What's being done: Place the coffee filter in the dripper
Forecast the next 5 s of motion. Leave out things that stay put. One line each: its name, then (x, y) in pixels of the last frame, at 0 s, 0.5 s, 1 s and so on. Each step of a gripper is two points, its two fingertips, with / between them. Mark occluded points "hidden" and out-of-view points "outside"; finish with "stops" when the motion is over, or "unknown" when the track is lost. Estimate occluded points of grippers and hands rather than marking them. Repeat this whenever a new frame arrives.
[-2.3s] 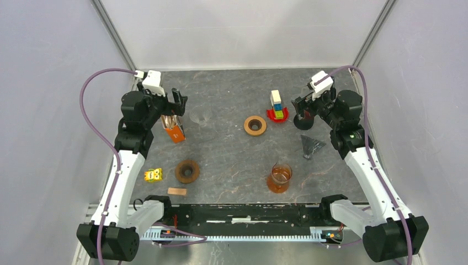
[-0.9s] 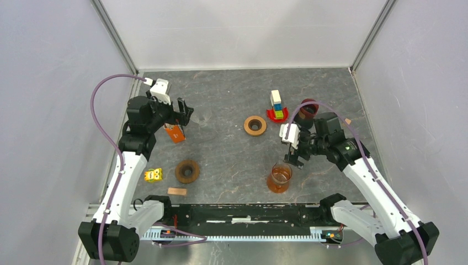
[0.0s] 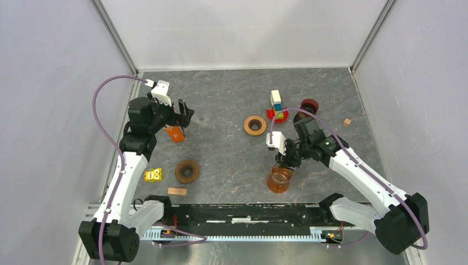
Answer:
amber glass carafe: (279, 178) (267, 165) (259, 156) stops
dark wooden ring: (187, 171) (187, 171) (187, 171) (187, 171) (187, 171) (187, 171) (188, 172) (204, 154) (241, 136) (256, 141) (257, 143)
robot's left gripper: (173, 105)/(192, 110) (174, 106)/(193, 111) (174, 108)/(193, 113) (176, 125)/(192, 138) (172, 153)/(184, 166) (176, 160)/(186, 171) (180, 165)/(186, 171) (197, 146)/(200, 152) (240, 124)/(244, 130) (252, 135)/(256, 140) (252, 134)/(256, 140)
robot's right gripper: (278, 167)/(279, 158) (268, 157)/(268, 153) (256, 141)/(257, 137) (258, 135)/(262, 119) (265, 145)/(269, 128) (265, 145)/(269, 128) (267, 149)/(271, 131) (273, 142)/(279, 125) (277, 145)/(281, 126) (282, 150)/(285, 131) (286, 155)/(290, 137)

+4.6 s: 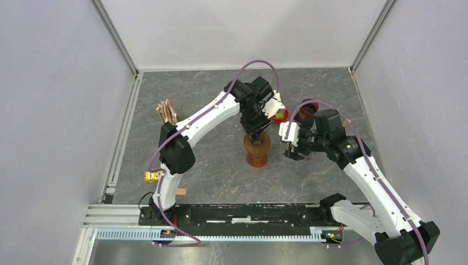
ribbed smoky glass dripper: (312, 146) (312, 146) (312, 146) (312, 146) (312, 146) (309, 146) (294, 132) (268, 129) (262, 130) (259, 133) (257, 135)
robot's left gripper: (252, 135)/(256, 140) (252, 135)/(256, 141) (252, 136)/(257, 144) (252, 131)/(260, 144) (250, 122)/(259, 136) (245, 120)/(254, 133) (230, 107)/(243, 116) (242, 107)/(253, 114) (242, 110)/(253, 116) (244, 114)/(254, 120) (249, 125)/(254, 128)
robot's right gripper: (283, 153)/(286, 135) (287, 155)/(291, 137) (294, 151)/(300, 135) (309, 146)/(317, 133) (313, 151)/(316, 142) (310, 149)/(310, 148) (299, 135)/(299, 135) (271, 140)/(271, 140) (266, 143)/(266, 143) (264, 145)/(264, 145) (263, 146)/(263, 146)

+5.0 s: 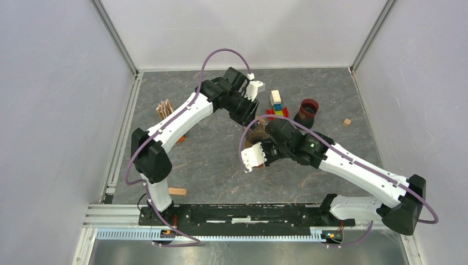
robot's left gripper: (249, 124)/(254, 127) (254, 128)/(254, 128) (254, 129)/(254, 129) (253, 129)/(254, 130) (250, 131)/(254, 135) (226, 103)/(241, 113) (156, 103)/(168, 104) (160, 108)/(167, 109) (163, 108)/(168, 109) stops
robot's right gripper: (263, 146)/(263, 146) (262, 146)/(262, 146) (262, 147)/(262, 147) (261, 148)/(261, 148) (265, 152)/(261, 139) (269, 145)/(268, 130) (272, 146)/(272, 133) stops

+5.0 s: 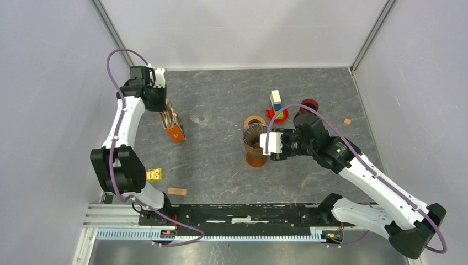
white paper coffee filter: (170, 118) (173, 113) (184, 104) (220, 135) (234, 149) (235, 152) stops
robot's left gripper: (166, 109)/(166, 109) (165, 104)/(165, 104) (171, 94)/(171, 94) (214, 133)/(214, 133) (225, 145)/(225, 145) (225, 149)/(225, 149) stops
robot's right gripper: (272, 149)/(272, 136) (272, 151)/(272, 136) (257, 137)/(257, 118) (249, 140)/(247, 115) (250, 159)/(245, 142) (256, 153)/(253, 137) (254, 151)/(252, 140) (255, 154)/(253, 143) (252, 154)/(250, 144) stops

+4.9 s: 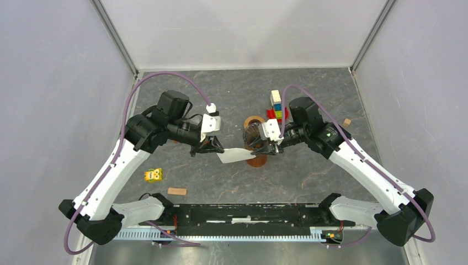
white paper coffee filter: (235, 155) (237, 149) (239, 142) (244, 126) (252, 99) (256, 87) (257, 89) (257, 90) (257, 92) (259, 95) (256, 101)
robot's left gripper: (224, 151)/(224, 151) (225, 149)/(225, 149) (228, 145)/(228, 145) (228, 107)/(237, 127) (237, 78)/(254, 85) (243, 82)/(258, 84) (248, 87)/(256, 88) (250, 87)/(254, 87) (251, 91)/(251, 91) (249, 95)/(249, 95) (248, 99)/(248, 99)
robot's right gripper: (251, 153)/(249, 147) (249, 154)/(248, 148) (245, 150)/(244, 150) (247, 120)/(247, 120) (260, 89)/(260, 89) (261, 88)/(261, 88) (263, 88)/(263, 88) (265, 91)/(265, 91) (267, 90)/(267, 90) (271, 92)/(271, 92) (261, 108)/(272, 94)

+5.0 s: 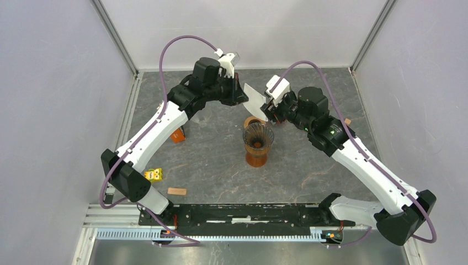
robot's left gripper: (248, 99)/(248, 99) (247, 97)/(247, 97) (252, 100)/(252, 100) (252, 101)/(252, 101) (251, 101)/(251, 101) (254, 106)/(254, 106) (256, 105)/(256, 105) stops
robot's right gripper: (261, 107)/(272, 94) (261, 128)/(265, 104) (247, 144)/(244, 122) (250, 136)/(249, 115) (252, 133)/(252, 112) (255, 131)/(255, 110) (258, 135)/(258, 114) (257, 138)/(256, 117) (257, 138)/(258, 117) (259, 133)/(260, 113) (261, 133)/(262, 115)

